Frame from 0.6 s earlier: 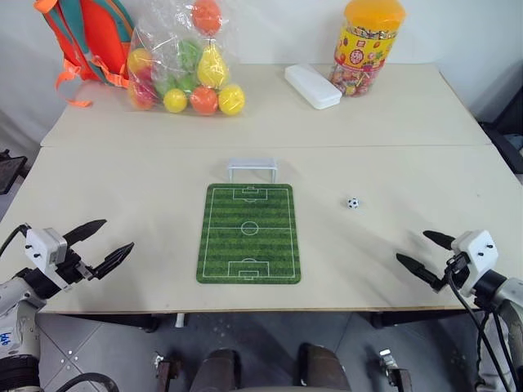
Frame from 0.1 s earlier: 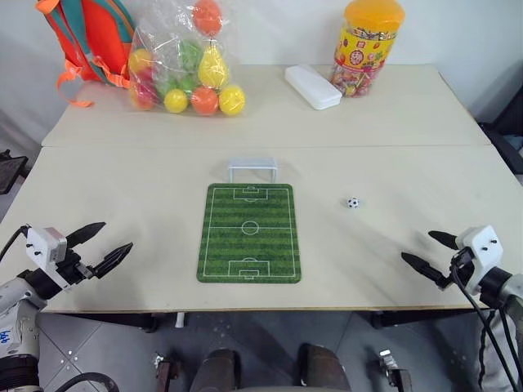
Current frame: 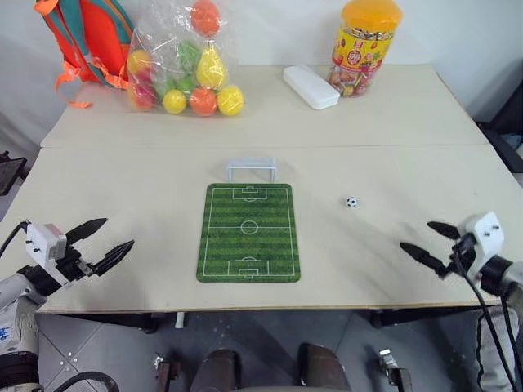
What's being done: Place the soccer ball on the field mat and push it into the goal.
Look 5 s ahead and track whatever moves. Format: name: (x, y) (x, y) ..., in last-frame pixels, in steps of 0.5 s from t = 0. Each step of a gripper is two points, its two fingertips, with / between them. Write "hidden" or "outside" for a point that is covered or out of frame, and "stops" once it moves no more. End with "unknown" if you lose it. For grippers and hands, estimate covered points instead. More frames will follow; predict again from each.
small black and white soccer ball: (351, 202) (349, 200) (347, 199) (345, 198) (278, 216) (243, 262) (239, 266) (238, 269) (237, 268) (237, 267) (236, 262)
left gripper: (108, 219)/(135, 240) (124, 215)/(147, 241) (140, 211)/(159, 242) (145, 207)/(165, 239) (161, 229)/(170, 266) (172, 245)/(177, 283) (159, 258)/(163, 300) (157, 256)/(162, 298) (158, 250)/(164, 291) (159, 243)/(165, 283) (161, 241)/(167, 280)
right gripper: (427, 224)/(400, 243) (390, 209)/(370, 228) (354, 193)/(341, 213) (341, 194)/(336, 204) (275, 209)/(272, 223) (237, 257)/(239, 271) (233, 260)/(235, 274) (232, 262)/(235, 282) (230, 263)/(234, 285) (232, 270)/(234, 280) (231, 271)/(232, 275)

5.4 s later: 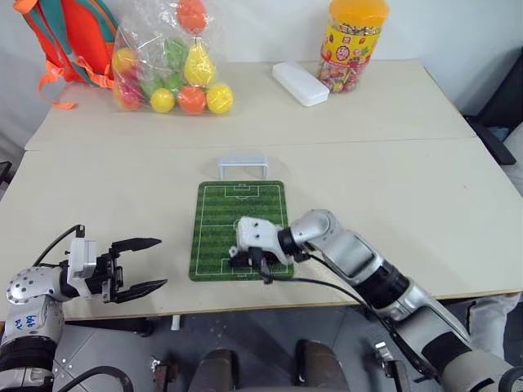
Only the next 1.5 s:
small black and white soccer ball: (234, 252) (235, 209) (237, 186) (239, 163)
left gripper: (162, 241)/(168, 280) (139, 227)/(151, 262) (110, 211)/(130, 239) (81, 196)/(109, 217)
right gripper: (230, 260)/(230, 264) (267, 222)/(265, 234) (311, 210)/(308, 232) (355, 198)/(351, 230)

